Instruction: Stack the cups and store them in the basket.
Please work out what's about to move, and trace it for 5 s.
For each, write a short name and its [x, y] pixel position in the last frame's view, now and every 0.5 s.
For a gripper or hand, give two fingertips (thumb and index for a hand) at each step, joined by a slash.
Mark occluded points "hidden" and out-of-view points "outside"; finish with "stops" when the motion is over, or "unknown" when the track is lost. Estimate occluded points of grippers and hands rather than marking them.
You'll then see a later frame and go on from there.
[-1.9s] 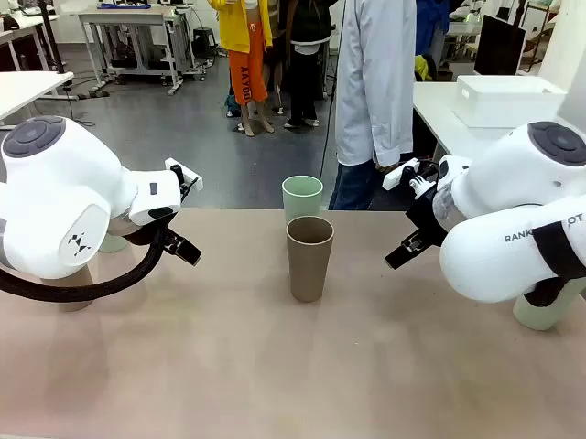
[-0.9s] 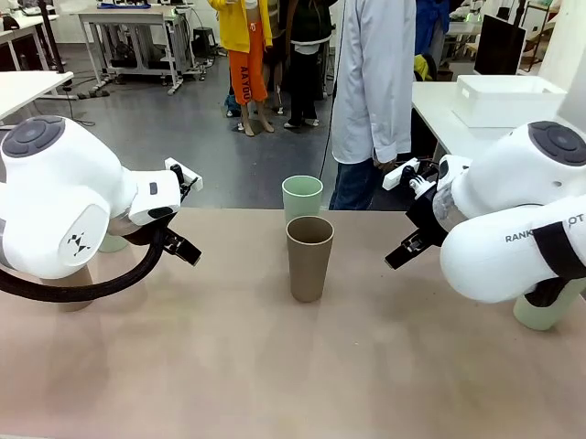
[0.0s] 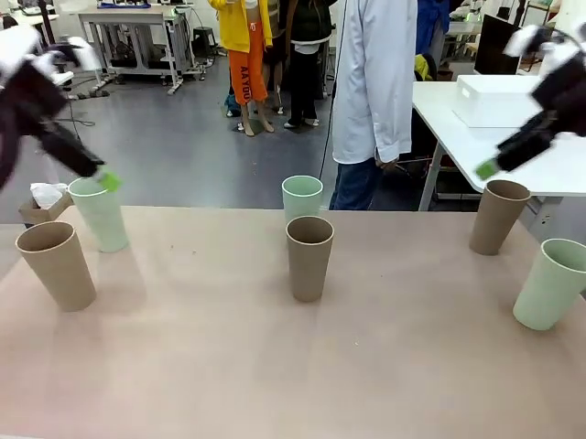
hand on the left: [396, 164]/[389, 168] [396, 164]/[389, 168] [396, 164]/[389, 168] [396, 164]/[389, 168] [396, 164]/[389, 168] [394, 161]/[387, 165] [358, 161]/[352, 165] [320, 179]/[312, 184] [251, 200]/[244, 203] [244, 198]/[235, 199] [242, 202]/[234, 205]
hand on the right: outside outside outside outside outside outside outside outside [352, 181]/[355, 184] [344, 193]/[349, 196] [353, 190]/[357, 192]
robot's left gripper: [123, 187]/[108, 168] [9, 213]/[22, 187] outside outside/[0, 188] outside stops
robot's right gripper: [494, 155]/[471, 176] outside outside outside stops

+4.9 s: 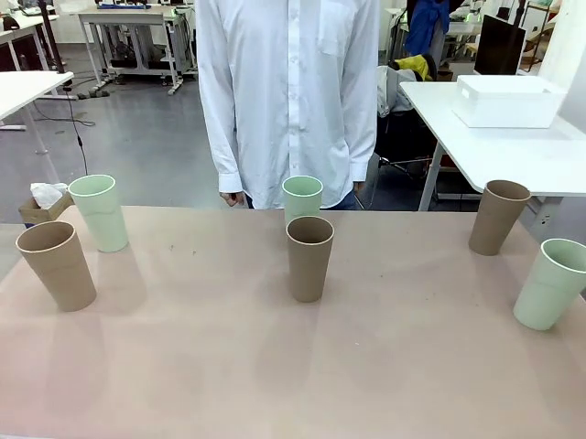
hand on the right: [353, 189]/[357, 192] [351, 191]/[354, 194] [342, 202]/[349, 205] stops
robot's left gripper: outside outside outside outside/[4, 191] outside outside outside outside outside/[2, 256] outside/[9, 265] outside/[27, 260]
robot's right gripper: outside outside outside outside outside outside outside outside outside [578, 277]/outside [576, 276]/outside

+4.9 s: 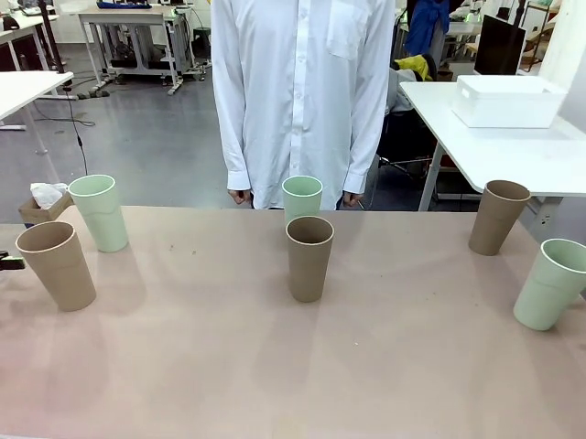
robot's left gripper: outside/[22, 263] [5, 278]/[32, 253] [15, 278]/[40, 253] [23, 277]/[48, 252] [32, 280]/[56, 254] [43, 283]/[66, 258] [51, 279]/[73, 253] [59, 286]/[81, 259] [70, 292]/[91, 264] [77, 290]/[97, 262] [77, 287]/[96, 259]
robot's right gripper: [577, 276]/outside [570, 277]/outside [555, 277]/[579, 306] [551, 279]/[575, 307] [548, 279]/[572, 308] [541, 279]/[564, 306] [535, 280]/[557, 307] [528, 282]/[550, 310] [523, 283]/[545, 311] [520, 281]/[542, 309] [519, 281]/[540, 309]

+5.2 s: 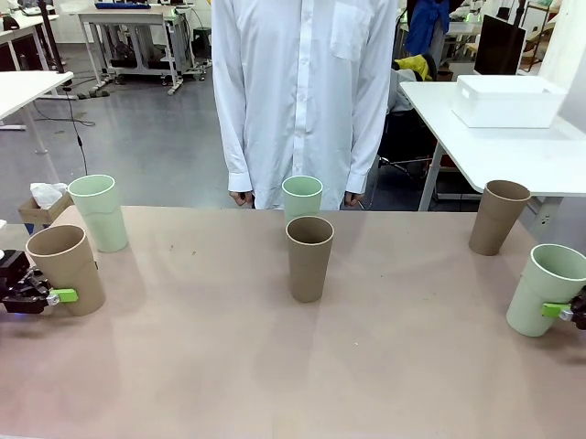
brown cup: [67, 269] [63, 263] [63, 266] [61, 258] [63, 236] [69, 224] [75, 226] [92, 227] [109, 230] [112, 234] [113, 235]
green cup: [545, 289] [544, 290] [544, 290] [546, 283] [548, 251] [535, 224] [528, 218] [511, 225] [492, 239] [490, 245] [490, 245]
robot's left gripper: [79, 292]/[97, 266] [82, 282]/[94, 263] [75, 289]/[92, 263] [76, 287]/[93, 262] [76, 256]/[94, 229] [89, 252]/[106, 222] [93, 255]/[110, 224] [116, 254]/[133, 223] [127, 259]/[144, 229] [130, 264]/[147, 233] [130, 265]/[147, 234]
robot's right gripper: [517, 283]/[536, 307] [516, 289]/[524, 299] [517, 283]/[535, 307] [517, 282]/[535, 306] [520, 252]/[536, 279] [512, 206]/[514, 227] [506, 212]/[509, 232] [472, 213]/[483, 239] [461, 234]/[472, 259] stops

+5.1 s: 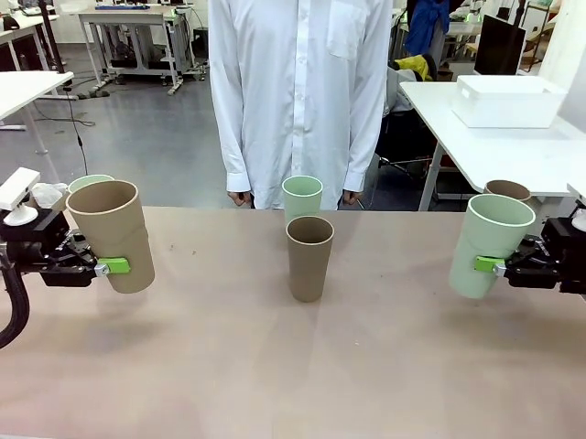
green cup: [100, 213] [100, 213] [100, 213] [100, 213] [90, 189] [61, 87] [93, 81] [101, 171] [102, 201] [103, 207] [103, 207]
brown cup: [498, 217] [498, 217] [498, 217] [498, 217] [504, 188] [524, 84] [511, 136] [504, 196] [501, 216] stops
brown cup: [309, 258] [309, 258] [309, 258] [309, 258] [309, 258] [309, 258] [309, 258] [309, 258] [309, 258] [309, 258] [262, 234]
green cup: [302, 212] [302, 212] [302, 212] [302, 212] [302, 212] [302, 212] [302, 212] [302, 212] [302, 212] [302, 212] [350, 199]
hand on the left: [250, 202]/[241, 205] [250, 203]/[242, 206] [201, 191]/[190, 195] [114, 156]/[71, 172] [118, 166]/[71, 165] [99, 81]/[58, 37] [134, 68]/[75, 31] [152, 147]/[78, 126] [213, 140]/[155, 125] [300, 206]/[272, 212] [291, 213]/[261, 222]
hand on the right: [343, 201]/[351, 204] [344, 202]/[352, 205] [394, 198]/[404, 201] [471, 173]/[531, 166] [484, 167]/[532, 169] [498, 65]/[556, 44] [477, 112]/[543, 86] [463, 159]/[523, 157] [401, 132]/[450, 119] [332, 169]/[354, 167] [344, 176]/[368, 178]

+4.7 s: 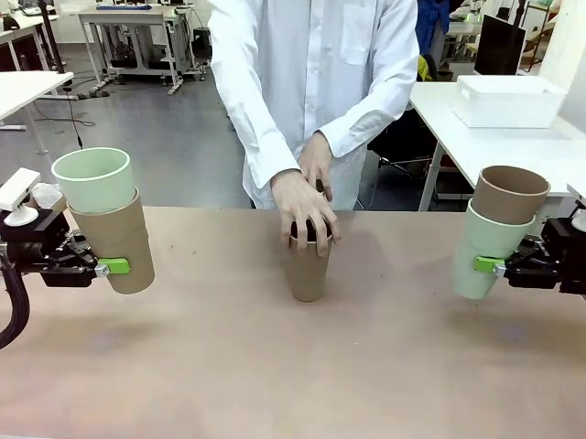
brown cup: [309, 258] [230, 218] [150, 178] [87, 151] [91, 174] stops
green cup: [302, 212] [382, 191] [462, 170] [524, 159] [514, 189] [512, 195] stops
hand on the left: [337, 241]/[322, 255] [260, 194]/[221, 200] [183, 148]/[119, 144] [134, 111]/[61, 103] [197, 106]/[176, 119] [229, 152]/[220, 163] [247, 200]/[240, 203] [242, 200]/[233, 205] [246, 202]/[238, 206] [251, 204]/[243, 207] [255, 205]/[246, 209]
hand on the right: [303, 189]/[313, 195] [371, 166]/[405, 167] [438, 144]/[497, 139] [485, 123]/[553, 117] [445, 109]/[464, 119] [392, 151]/[398, 160] [347, 197]/[351, 199] outside outside outside [353, 172]/[355, 175]

